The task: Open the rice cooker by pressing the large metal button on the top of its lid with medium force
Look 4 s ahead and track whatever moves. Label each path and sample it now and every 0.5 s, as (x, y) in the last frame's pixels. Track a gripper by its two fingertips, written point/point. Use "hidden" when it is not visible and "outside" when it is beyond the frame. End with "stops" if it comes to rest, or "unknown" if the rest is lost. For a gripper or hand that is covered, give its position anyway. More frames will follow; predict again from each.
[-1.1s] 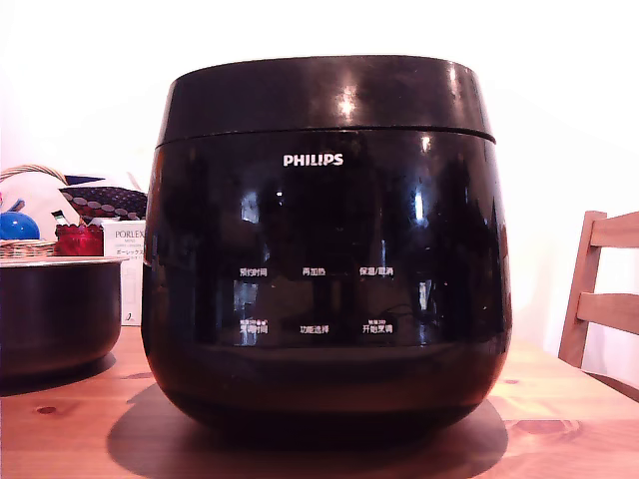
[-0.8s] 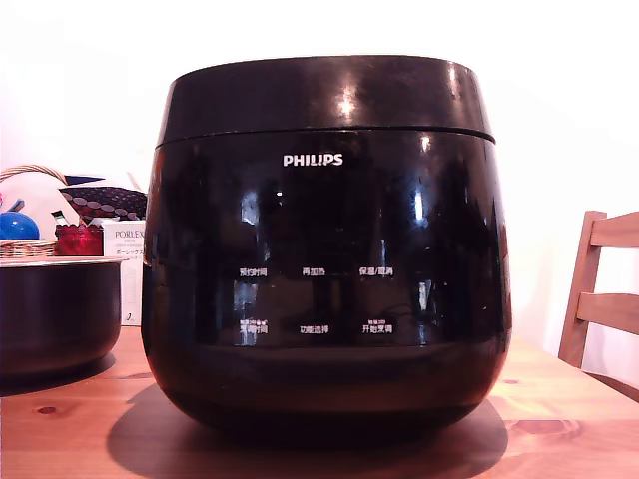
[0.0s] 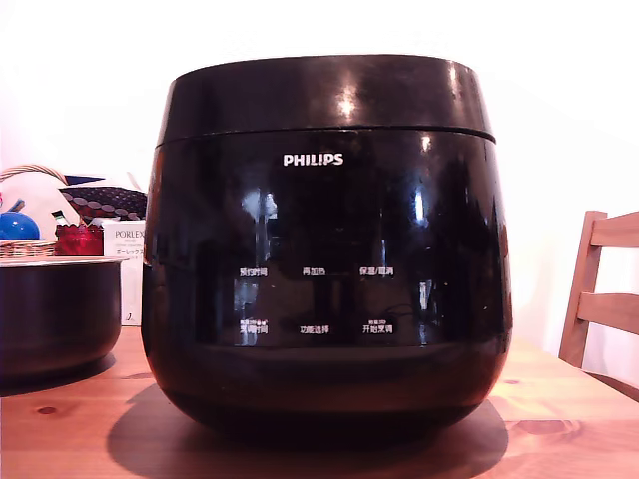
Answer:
black rice cooker lid: (326, 98) (326, 98) (326, 98) (326, 98) (326, 98) (326, 98) (326, 98) (326, 81) (327, 59)
black robot gripper: outside outside outside (333, 35)/(329, 38) (327, 65)/(323, 68) (337, 66)/(333, 69) (347, 68)/(343, 71) outside outside

